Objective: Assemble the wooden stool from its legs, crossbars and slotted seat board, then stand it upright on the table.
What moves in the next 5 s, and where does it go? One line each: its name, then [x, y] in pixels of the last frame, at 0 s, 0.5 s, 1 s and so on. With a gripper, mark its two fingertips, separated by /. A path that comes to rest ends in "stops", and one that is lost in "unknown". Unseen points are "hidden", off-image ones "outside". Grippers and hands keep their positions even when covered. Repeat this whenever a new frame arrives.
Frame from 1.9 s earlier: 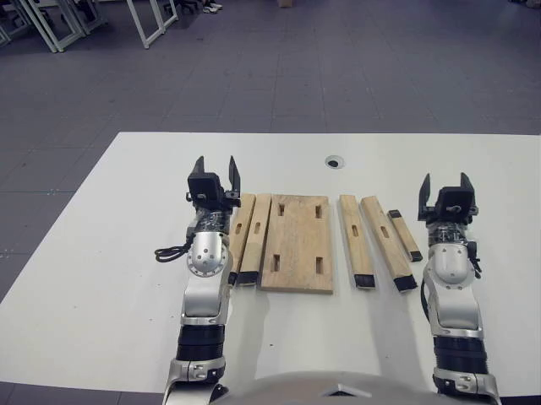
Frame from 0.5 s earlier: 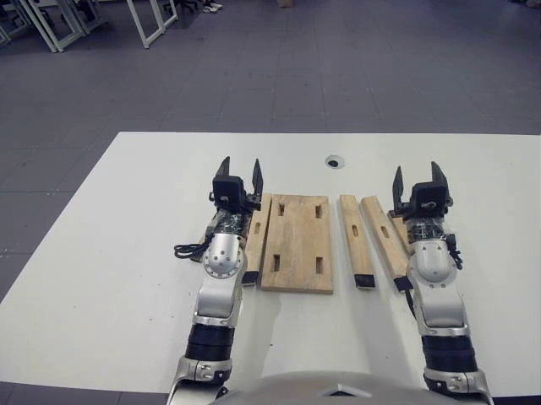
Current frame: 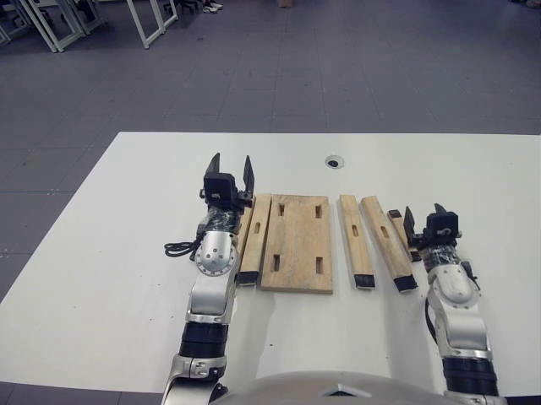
short wooden crossbar: [405, 235] [405, 235] [402, 197] [372, 170] [321, 171] [310, 184] [313, 185] [230, 175] [223, 199] [221, 209] [219, 214]
left gripper: [219, 153]/[248, 155] [217, 160]/[246, 162] [223, 163]/[250, 164] [260, 163]/[280, 160] [308, 159]/[319, 154] [303, 160]/[313, 154] [302, 168]/[312, 164] [220, 163]/[230, 157] [215, 186]/[226, 182] [214, 194]/[224, 192] [213, 199]/[223, 199]
right gripper: [407, 206]/[436, 203] [401, 245]/[424, 238] [398, 209]/[416, 205] [371, 185]/[385, 179] [328, 190]/[339, 176] [320, 201]/[330, 186] [323, 204]/[333, 190] [343, 202]/[361, 184] [346, 205]/[364, 187] stops

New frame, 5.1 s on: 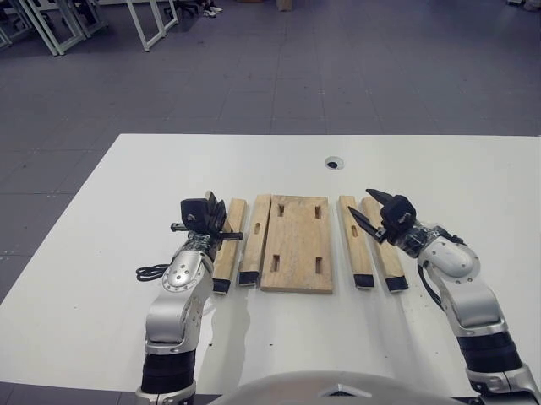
short wooden crossbar: [218, 215] [214, 213] [212, 213] [212, 213] [216, 211] [218, 210] [216, 210] [214, 212] [215, 126] [276, 111] [302, 132]
slotted wooden leg: [229, 246] [225, 242] [224, 242] [224, 242] [224, 241] [225, 240] [225, 240] [225, 241] [249, 158] [318, 144] [343, 169]
left gripper: [212, 200]/[222, 200] [210, 200]/[220, 200] [154, 133]/[178, 132] [164, 100]/[188, 99] [181, 112]/[202, 111] [191, 152]/[215, 153] [188, 217]/[223, 224] [206, 256]/[233, 259] [231, 190]/[252, 189] [275, 185]/[292, 187] [287, 205]/[304, 213]
right gripper: [348, 207]/[366, 189] [348, 206]/[366, 189] [347, 208]/[365, 192] [343, 211]/[361, 193] [343, 210]/[360, 193] [343, 211]/[361, 194] [344, 213]/[362, 197] [344, 213]/[362, 197] [343, 200]/[362, 189] [336, 181]/[344, 182] [325, 181]/[320, 183]

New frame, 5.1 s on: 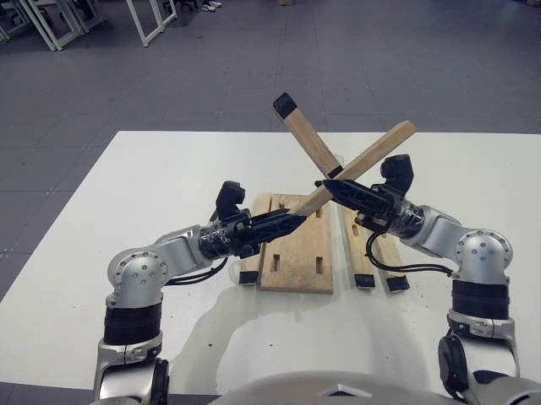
short wooden crossbar: [308, 136] [312, 137] [334, 133] [346, 133] [329, 144] [305, 159] [294, 163] [295, 168] [289, 170] [292, 164] [300, 158]
slotted wooden leg: [348, 174] [352, 175] [366, 170] [375, 167] [360, 170] [339, 175] [331, 174] [332, 175] [326, 175] [327, 169] [332, 166]
slotted wooden leg: [255, 239] [255, 239] [255, 239] [252, 238] [243, 235] [233, 231] stops
slotted wooden seat board: [298, 243] [298, 243] [298, 243] [292, 244] [282, 244] [272, 241] [273, 238] [275, 240] [275, 239] [280, 231] [281, 226]
left gripper: [290, 209]/[307, 218] [292, 211]/[309, 219] [276, 218]/[289, 232] [263, 229]/[271, 253] [253, 228]/[258, 254] [242, 221]/[247, 244] [244, 222]/[250, 243] [244, 221]/[250, 244] [245, 220]/[251, 242] [246, 218]/[255, 235] [257, 189]/[268, 211]
right gripper: [323, 181]/[315, 183] [320, 190]/[316, 188] [337, 181]/[339, 180] [345, 177]/[351, 174] [333, 184]/[340, 177] [316, 193]/[324, 182] [309, 195]/[320, 181] [310, 198]/[321, 184] [306, 199]/[316, 185] [307, 192]/[318, 178] [313, 187]/[323, 175]

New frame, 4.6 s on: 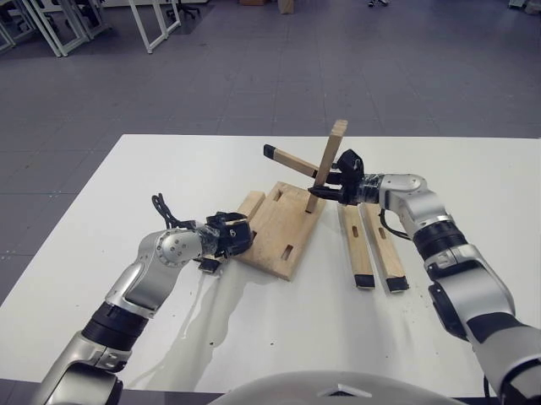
short wooden crossbar: [292, 162] [302, 157] stops
slotted wooden leg: [327, 167] [334, 165] [337, 165] [337, 165] [338, 165] [338, 165] [338, 165] [338, 165] [337, 162] [336, 157] [338, 154]
slotted wooden seat board: [281, 230] [281, 225] [281, 223] [280, 224] [280, 225] [280, 225] [280, 225] [280, 225] [283, 227] [290, 230] [295, 230]
left gripper: [247, 218]/[256, 233] [260, 182]/[271, 206] [264, 171]/[276, 198] [263, 177]/[275, 203] [262, 182]/[274, 208] [257, 196]/[269, 220] [254, 203]/[265, 226] [240, 201]/[253, 224] [225, 209]/[239, 232] [240, 218]/[252, 241] [248, 207]/[261, 230]
right gripper: [308, 190]/[319, 176] [314, 187]/[324, 175] [334, 169]/[348, 159] [364, 141]/[385, 133] [393, 114]/[422, 107] outside outside [358, 70]/[381, 72] [398, 180]/[424, 178] [382, 251]/[408, 247] [389, 262]/[412, 260]

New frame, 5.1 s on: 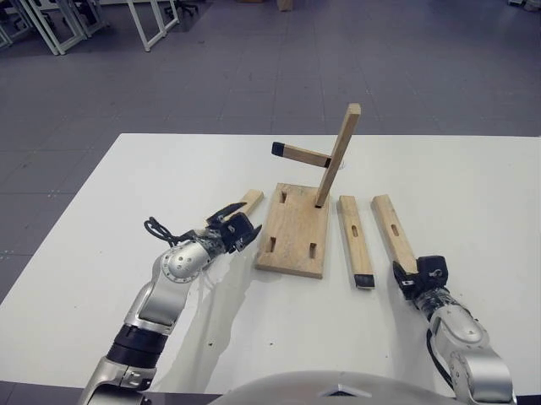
short wooden crossbar: [302, 154] [302, 154] [302, 154] [302, 154] [302, 154] [302, 154] [302, 154] [302, 154] [302, 158] [302, 166] [303, 166]
slotted wooden seat board: [295, 230] [295, 230] [295, 230] [295, 230] [295, 230] [295, 230] [295, 230] [295, 230] [303, 233] [322, 241] [327, 240]
slotted wooden leg: [357, 240] [357, 240] [357, 240] [357, 240] [357, 240] [357, 240] [357, 240] [357, 240] [359, 240] [368, 240] [376, 237]
slotted wooden leg: [397, 242] [458, 93] [388, 99] [318, 105] [249, 111] [254, 126] [243, 130] [222, 127] [217, 135] [238, 161] [248, 171]
left gripper: [247, 202]/[261, 225] [201, 136]/[224, 130] [229, 136]/[250, 131] [256, 137]/[276, 132] [283, 138]/[303, 132] [281, 144]/[298, 140] [270, 145]/[285, 143] [252, 143]/[265, 143] [246, 150]/[258, 154] [258, 174]/[271, 182] [262, 178]/[276, 185]
right gripper: [394, 262]/[416, 260] [441, 133]/[472, 138] [398, 150]/[423, 147] [355, 166]/[375, 156] [312, 182]/[326, 165] [313, 192]/[323, 172] [313, 212]/[318, 189] [313, 240]/[311, 212] [324, 257]/[313, 229] [350, 255]/[330, 235] [359, 239]/[340, 221]

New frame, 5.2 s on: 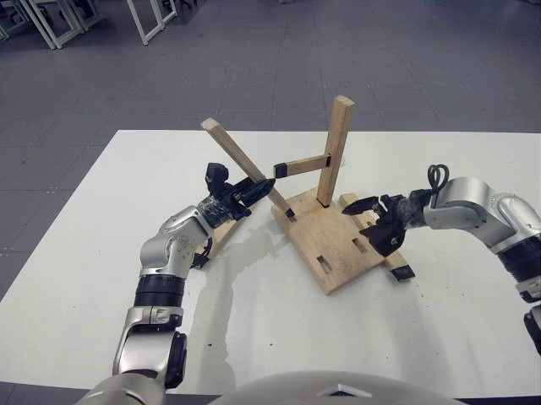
slotted wooden leg: [336, 152] [341, 153] [334, 153] [327, 153] [325, 151] [332, 148] [336, 149] [337, 147] [337, 146] [339, 147] [344, 151]
slotted wooden seat board: [327, 240] [325, 240] [325, 240] [324, 240] [325, 238] [330, 234] [333, 233] [336, 232] [335, 232] [332, 233] [325, 236]
slotted wooden leg: [376, 237] [376, 237] [377, 236] [378, 236] [380, 235] [384, 232] [386, 231] [388, 230] [389, 229] [387, 231] [380, 238]
slotted wooden leg: [249, 169] [255, 173] [257, 176] [260, 179] [264, 178] [272, 175] [278, 177] [280, 177] [279, 176] [277, 173] [274, 167]
left gripper: [261, 173]/[276, 180] [266, 178]/[281, 186] [268, 182]/[283, 193] [269, 186]/[284, 199] [272, 187]/[287, 201] [281, 183]/[294, 197] [285, 185]/[298, 198] [287, 185]/[301, 198] [277, 190]/[293, 207] [246, 185]/[267, 203] [204, 154]/[232, 161]
right gripper: [359, 231]/[341, 212] [354, 222]/[340, 199] [346, 215]/[338, 186] [337, 208]/[336, 174] [272, 107]/[282, 77] [290, 153]/[297, 132] [298, 162]/[304, 144] [319, 79]/[335, 60] [368, 69]/[389, 55] [378, 151]/[393, 135] [367, 230]/[372, 212]

